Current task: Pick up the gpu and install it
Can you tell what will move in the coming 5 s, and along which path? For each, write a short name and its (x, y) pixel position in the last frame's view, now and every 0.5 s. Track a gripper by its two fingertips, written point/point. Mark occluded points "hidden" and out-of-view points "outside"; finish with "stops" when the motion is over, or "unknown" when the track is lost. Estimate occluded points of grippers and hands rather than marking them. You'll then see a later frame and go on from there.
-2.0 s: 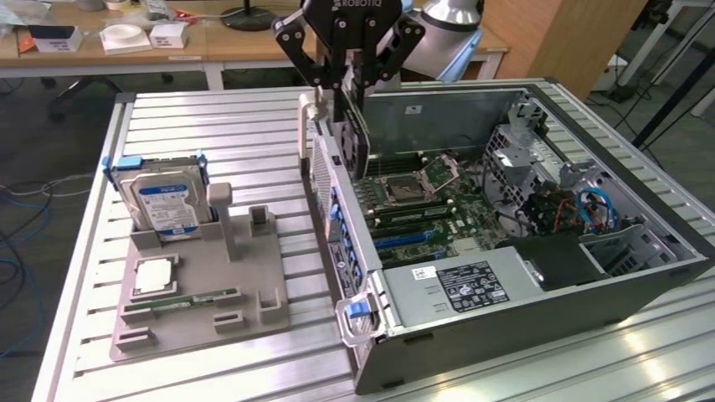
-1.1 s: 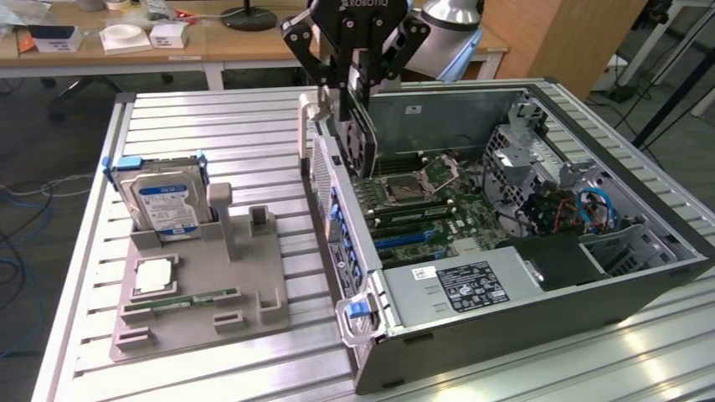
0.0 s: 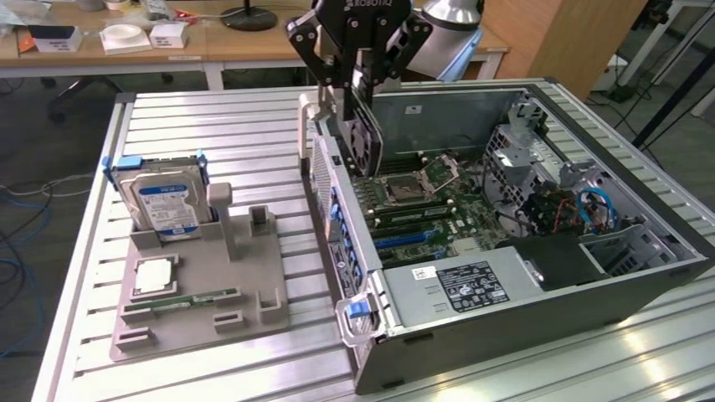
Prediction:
graphics card with black fan: (363, 126) (372, 124) (377, 123) (380, 123) (387, 121) (400, 119) (410, 117) (420, 114) (433, 111) (441, 109) (445, 108)
gripper: (358, 113)/(343, 114) (368, 112)/(354, 114) (378, 111)/(364, 112) (379, 111)/(364, 112) (388, 109)/(373, 110) (402, 107)/(388, 108) (410, 105)/(396, 106) (422, 103)/(409, 104) (437, 101)/(424, 102) (447, 99)/(434, 100) (456, 98)/(443, 99)

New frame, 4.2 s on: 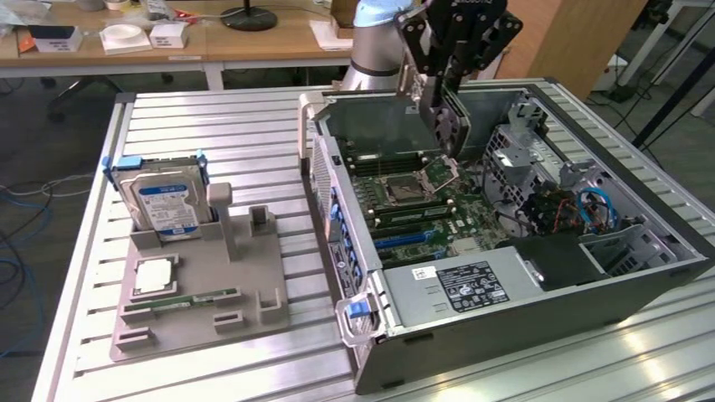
graphics card with black fan: (438, 109) (442, 109) (447, 108) (451, 108) (453, 107) (453, 107) (453, 107) stops
gripper: (441, 100)/(428, 101) (451, 99)/(438, 99) stops

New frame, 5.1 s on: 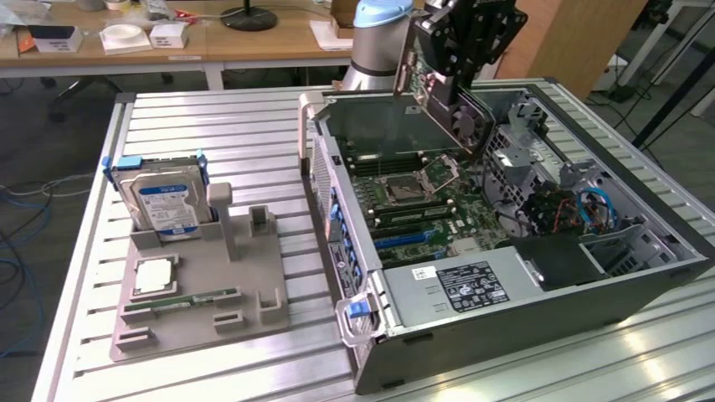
graphics card with black fan: (447, 106) (445, 105) (443, 105) (441, 104) (439, 104) (437, 103) (435, 102) (433, 102) stops

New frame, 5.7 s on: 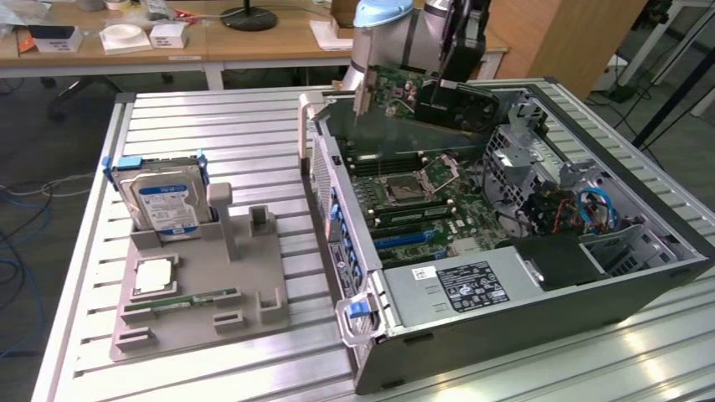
graphics card with black fan: (428, 100) (426, 100) (426, 100) (426, 100) (428, 101) (432, 101) (435, 102) (443, 102) (450, 103) stops
gripper: (437, 94)/(437, 101) (436, 93)/(437, 101) (435, 93)/(438, 102) (434, 93)/(438, 102) (434, 93)/(438, 102) (433, 93)/(438, 101) (441, 93)/(447, 101) (453, 93)/(459, 101) (460, 95)/(465, 103) stops

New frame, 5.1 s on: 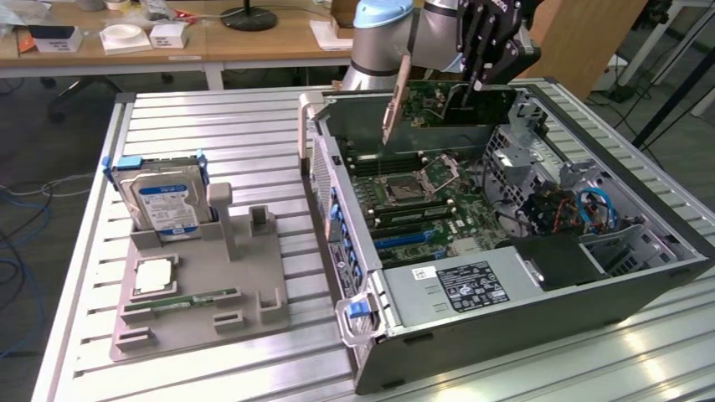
graphics card with black fan: (452, 104) (452, 105) (452, 107) (451, 111) (440, 117) (435, 123) (433, 128) (432, 134) (430, 140) (428, 145) (427, 149)
gripper: (460, 95)/(465, 103) (460, 96)/(465, 104) (459, 99)/(465, 107) (458, 103)/(463, 111) (448, 109)/(453, 117) (443, 114)/(448, 122) (443, 119)/(447, 127) (441, 124)/(446, 132) (440, 129)/(445, 137) (439, 133)/(443, 141) (438, 138)/(442, 146)

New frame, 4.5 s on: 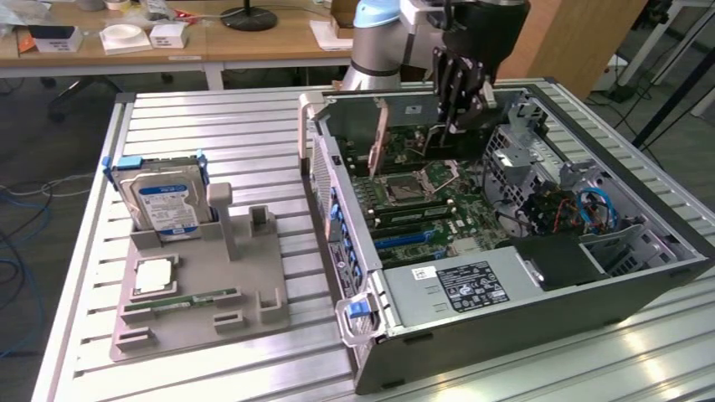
graphics card with black fan: (428, 145) (427, 149) (426, 153) (425, 158) (423, 163) (421, 168) (419, 172) (417, 177) (415, 181) (413, 185) (413, 188)
gripper: (439, 133)/(443, 141) (438, 138)/(442, 146) (437, 142)/(441, 150) (435, 147)/(439, 155) (433, 152)/(437, 160) (432, 157)/(436, 165) (430, 161)/(434, 169) (428, 165)/(432, 173) (421, 170)/(425, 178) (420, 174)/(424, 182) (419, 178)/(423, 187)

